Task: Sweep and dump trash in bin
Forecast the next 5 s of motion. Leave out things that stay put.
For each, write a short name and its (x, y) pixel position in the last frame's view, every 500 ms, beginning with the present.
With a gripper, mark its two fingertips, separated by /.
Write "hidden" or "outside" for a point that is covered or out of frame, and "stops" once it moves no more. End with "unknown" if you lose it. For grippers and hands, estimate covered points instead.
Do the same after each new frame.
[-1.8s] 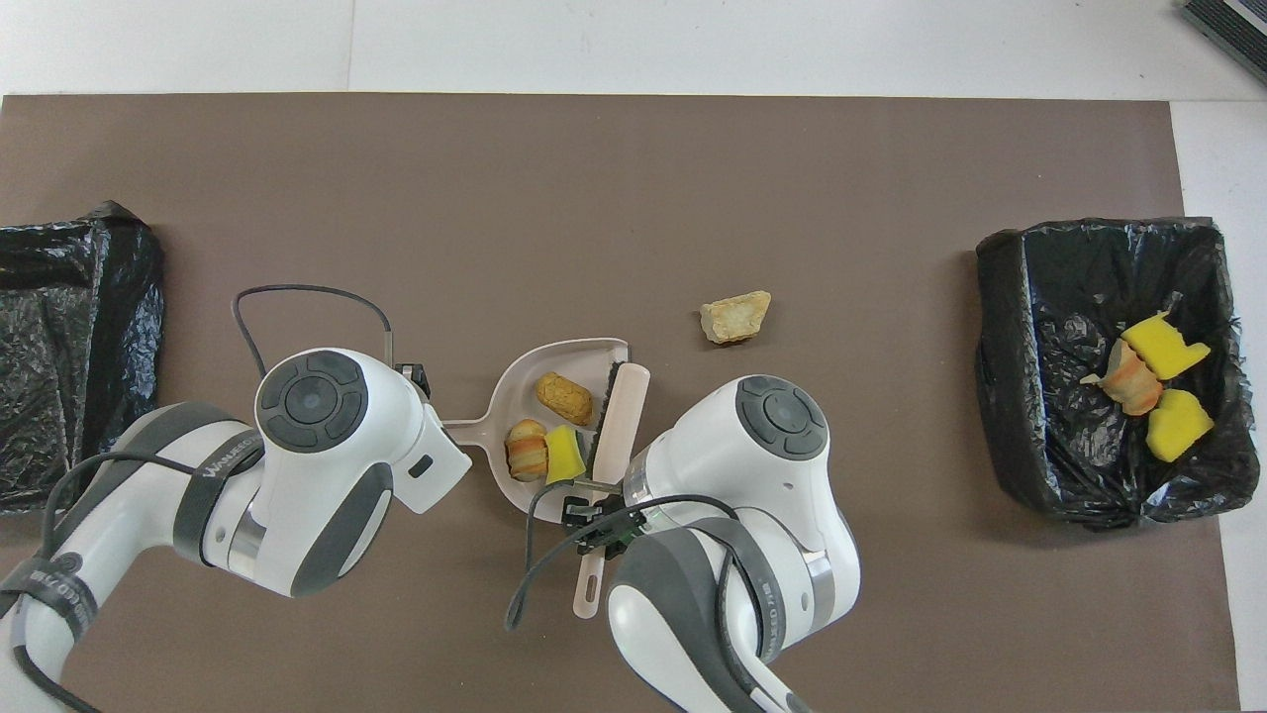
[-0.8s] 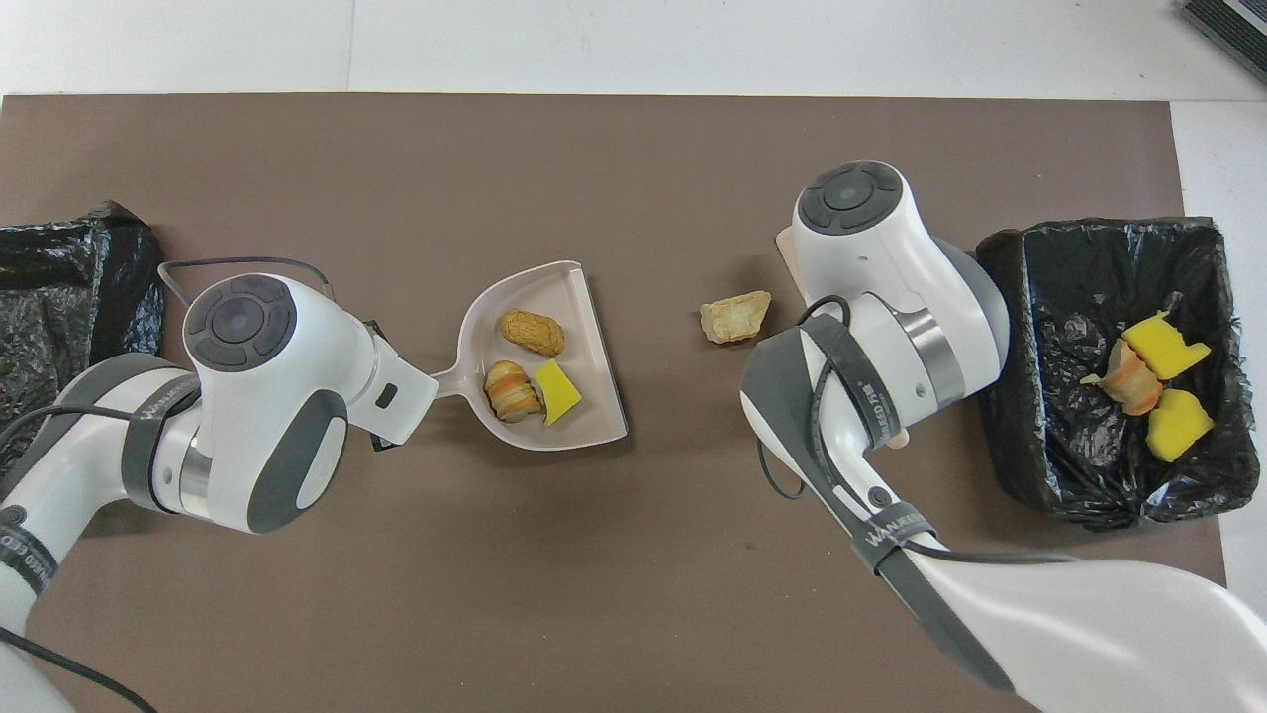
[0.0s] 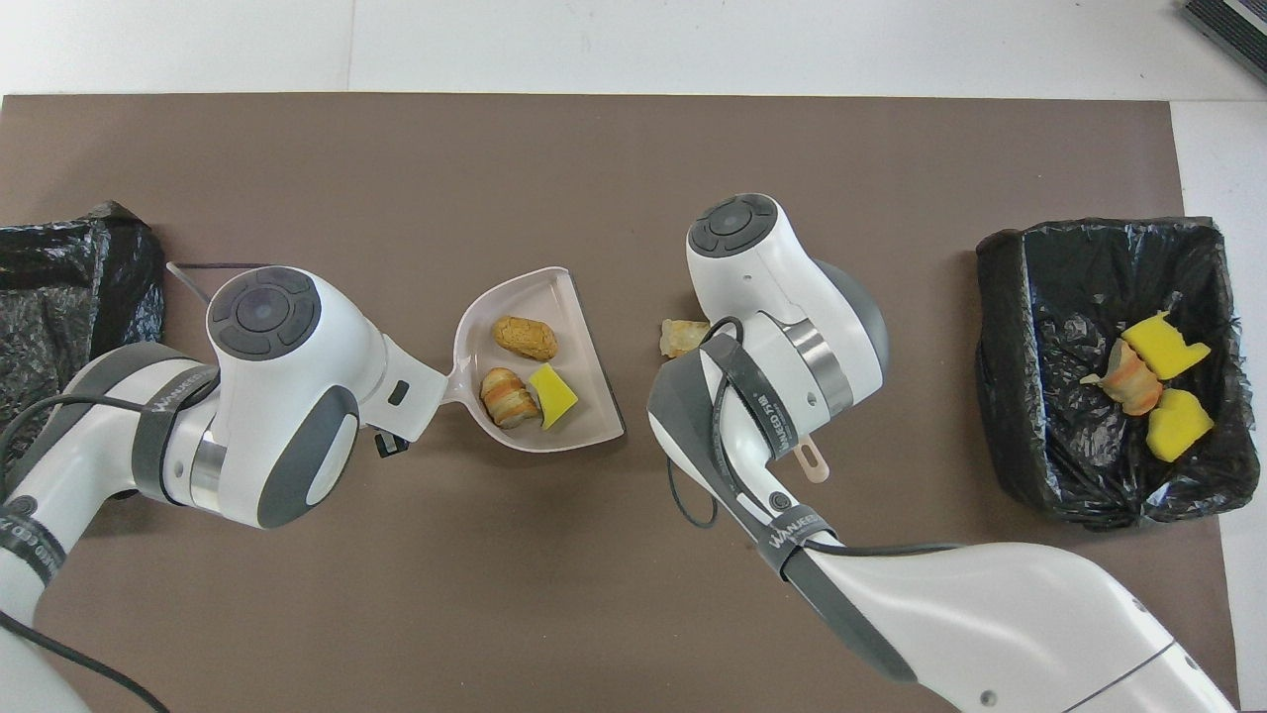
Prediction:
beige dustpan: (531, 364) (546, 366) (550, 369) (534, 358) (437, 318) (281, 322) (80, 348) (11, 366) (0, 358) hidden hidden
beige hand brush: (762, 362) hidden (662, 440) (733, 457) (716, 521) (646, 566) (634, 580) (632, 575) (631, 569) stops
striped croissant piece: (507, 398) (534, 400) (535, 400) (512, 387) (417, 353) (266, 361) (71, 390) hidden hidden hidden (63, 345)
brown nugget: (525, 337) (538, 341) (541, 340) (520, 326) (425, 286) (273, 287) (72, 314) hidden hidden hidden (12, 313)
yellow sponge wedge: (552, 394) (572, 400) (576, 401) (551, 391) (454, 358) (300, 370) (105, 399) hidden hidden hidden (28, 402)
pale bread chunk: (691, 339) (589, 362) (594, 363) (578, 353) (480, 318) (327, 325) (128, 347) (31, 367) hidden hidden (0, 380)
robot's left gripper: (412, 420)/(405, 396) (433, 414)/(427, 390) (429, 409)/(424, 384) (390, 373)/(386, 348) (307, 363)/(305, 337) (139, 360)/(140, 330) outside outside outside outside outside
robot's right gripper: (746, 461)/(727, 469) (655, 500)/(634, 503) (756, 514)/(732, 517) (851, 525)/(824, 527) (735, 602)/(711, 603) (659, 628)/(637, 628) (646, 637)/(624, 638) (643, 630)/(622, 632) (649, 620)/(628, 621) (670, 600)/(609, 605) (766, 485)/(683, 486)

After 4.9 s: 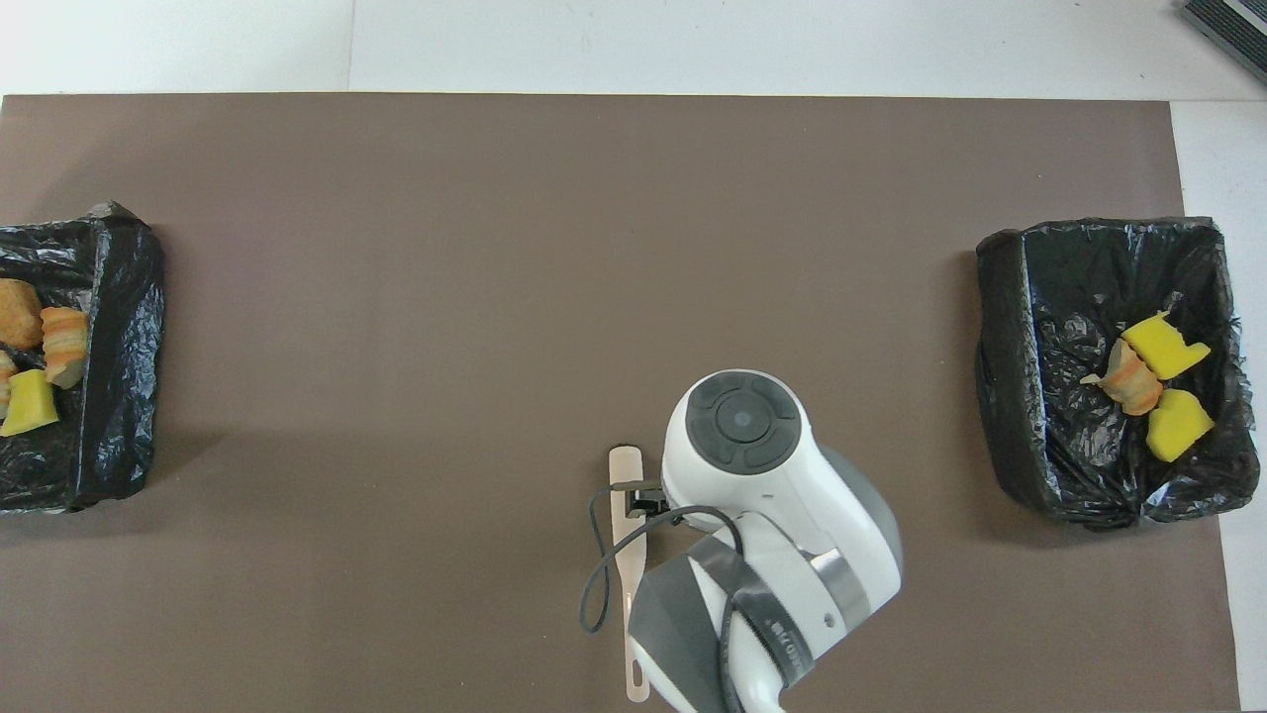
beige dustpan: hidden hidden (36, 287) (141, 253) (292, 214) (447, 203) (560, 230) (624, 250) stops
robot's left gripper: outside outside outside outside (204, 325)/(180, 311) (441, 316)/(415, 313) (605, 357)/(580, 359) (645, 335)/(597, 343) (535, 283)/(459, 299) (351, 263)/(270, 262) (193, 307)/(92, 293)
robot's right gripper: (738, 508)/(658, 510) (898, 389)/(806, 386) (1103, 363)/(997, 359) (1264, 387)/(1143, 374) outside/(1177, 375) outside/(1171, 376) stops

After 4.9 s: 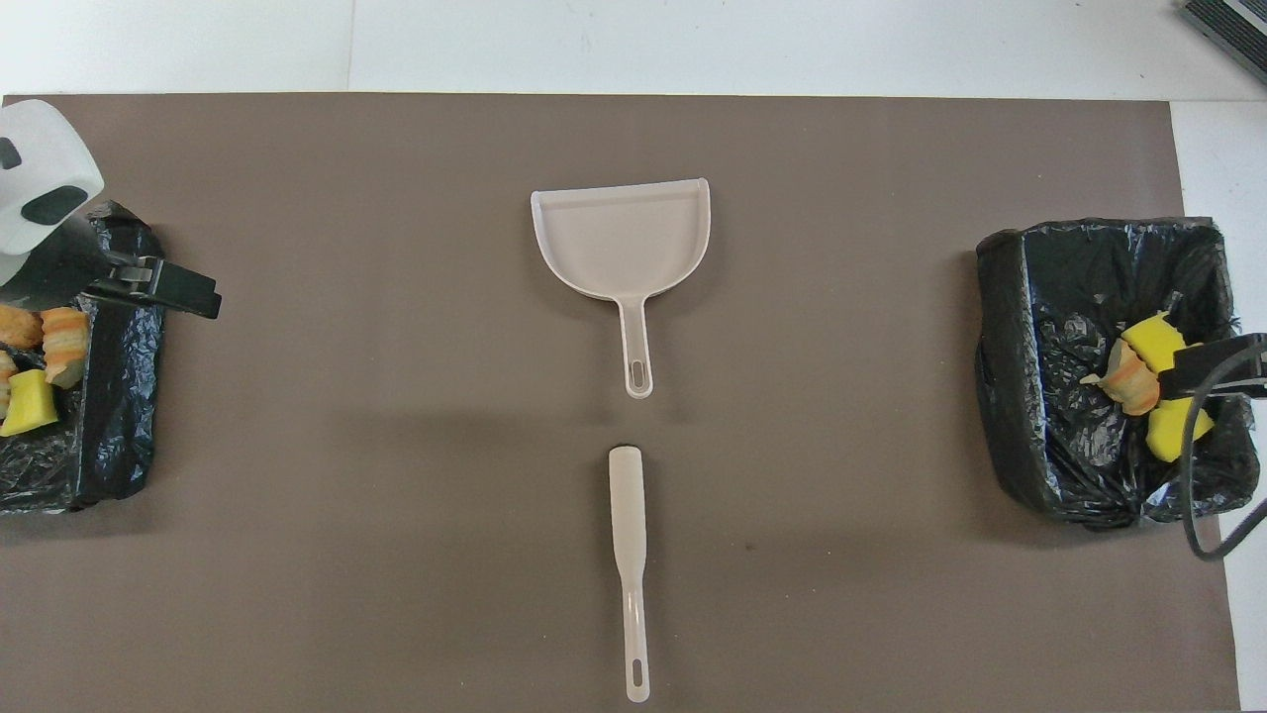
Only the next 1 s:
robot's left gripper: (209, 301)/(113, 289) (157, 329)/(46, 313) (153, 328)/(40, 316)

